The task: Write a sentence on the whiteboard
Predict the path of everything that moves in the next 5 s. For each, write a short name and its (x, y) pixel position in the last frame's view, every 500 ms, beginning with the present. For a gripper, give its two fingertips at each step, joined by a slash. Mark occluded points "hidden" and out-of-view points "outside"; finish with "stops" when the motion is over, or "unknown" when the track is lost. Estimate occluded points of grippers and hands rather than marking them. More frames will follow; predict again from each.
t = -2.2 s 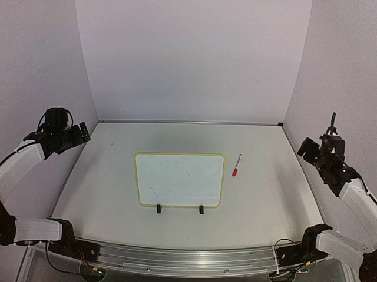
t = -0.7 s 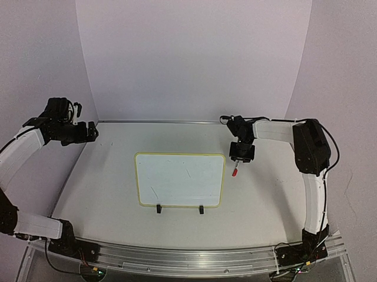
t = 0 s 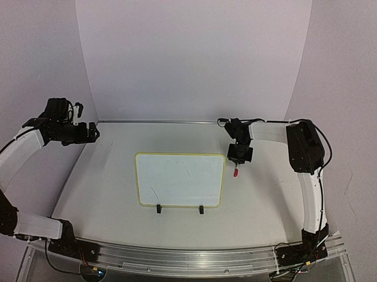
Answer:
white marker pen: (237, 164) (252, 146) (253, 121) (222, 122) (209, 120) (209, 121) (209, 133) (207, 154) (205, 167) (206, 168) (217, 162)
red marker cap: (236, 173) (249, 158) (248, 137) (217, 137) (204, 136) (201, 138) (196, 149) (187, 167) (183, 178) (184, 178) (180, 176)
left gripper: (100, 135)/(98, 134) (126, 121)/(125, 120) (174, 117)/(173, 116) (216, 134)/(214, 132) (214, 137)/(212, 135) (210, 141)/(208, 139) (203, 155)/(202, 152) (193, 175)/(192, 172) (188, 186)/(187, 183) (189, 187)/(188, 184) (184, 185)/(184, 182)
right gripper: (236, 163)/(239, 163) (251, 145)/(254, 145) (252, 120)/(254, 119) (220, 120)/(222, 118) (207, 118)/(209, 117) (206, 119)/(208, 118) (209, 120)/(211, 118) (212, 136)/(212, 133) (206, 163)/(205, 159) (209, 169)/(207, 166) (220, 163)/(219, 160)

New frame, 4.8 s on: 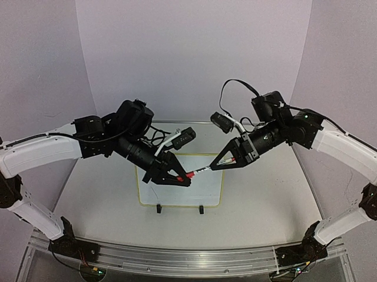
white marker pen: (209, 168) (235, 150) (241, 144) (247, 140) (252, 136) (249, 135) (238, 136) (185, 163) (160, 167) (153, 164) (152, 166)
red marker cap: (186, 176) (168, 177) (170, 194) (174, 213) (177, 229) (172, 223) stops
left gripper: (190, 184)/(190, 182) (172, 185)/(172, 182) (174, 201)/(173, 198) (177, 218)/(176, 215) (180, 232)/(178, 229) (171, 202)/(168, 194) (147, 124)/(147, 122) (138, 143)/(137, 141) (136, 155)/(136, 152) (138, 160)/(138, 157) (138, 161)/(138, 158)
right gripper: (211, 169)/(210, 166) (238, 151)/(237, 148) (244, 146)/(243, 143) (248, 141)/(248, 139) (252, 137)/(252, 135) (250, 137)/(250, 135) (239, 139)/(239, 136) (185, 165)/(186, 162) (160, 170)/(160, 167) (153, 167)/(154, 164) (152, 168)/(153, 165)

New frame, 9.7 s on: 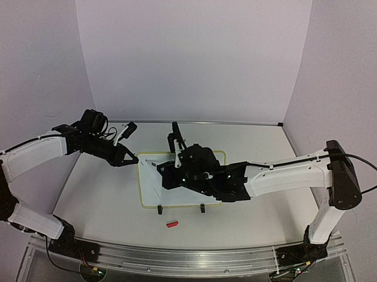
white marker pen: (157, 166) (156, 169) (155, 173) (156, 178) (158, 178) (160, 174) (161, 172) (160, 174) (160, 176) (163, 172) (163, 171)
right gripper: (157, 168)/(158, 165) (156, 172)/(157, 169) (154, 175)/(156, 172) (155, 180)/(156, 177) (157, 180)/(158, 177) (160, 176)/(161, 173) (160, 175)/(161, 172) (159, 177)/(160, 174) (160, 178)/(161, 175) (162, 174)/(164, 171) (162, 173)/(163, 170)

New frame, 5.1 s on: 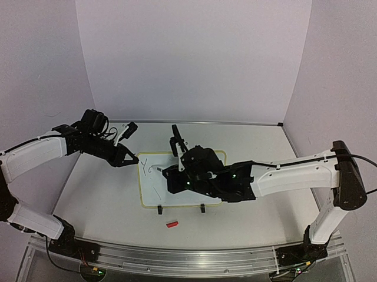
white marker pen: (163, 170) (162, 171) (162, 173) (161, 176) (162, 174) (166, 169) (166, 173) (167, 176) (168, 175) (168, 172) (170, 167)
right gripper: (162, 173)/(163, 170) (162, 173)/(163, 170) (161, 174)/(162, 171) (160, 178)/(161, 175) (162, 176)/(163, 173) (165, 172)/(166, 169) (166, 175)/(167, 172) (167, 177)/(168, 175) (167, 177)/(168, 174) (168, 174)/(169, 171) (169, 169)/(170, 166)

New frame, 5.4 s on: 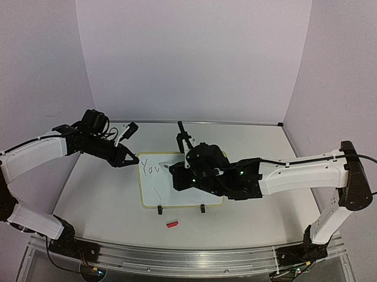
white marker pen: (170, 167) (169, 171) (171, 176) (175, 169) (174, 167) (174, 167) (173, 167) (171, 170) (177, 169) (176, 172) (177, 175)
right gripper: (169, 169)/(170, 166) (169, 172)/(170, 169) (170, 178)/(171, 175) (174, 170)/(175, 167) (173, 169)/(174, 166) (173, 169)/(174, 166) (173, 170)/(174, 167) (171, 172)/(172, 169) (176, 170)/(177, 167) (176, 174)/(177, 171) (176, 176)/(177, 173)

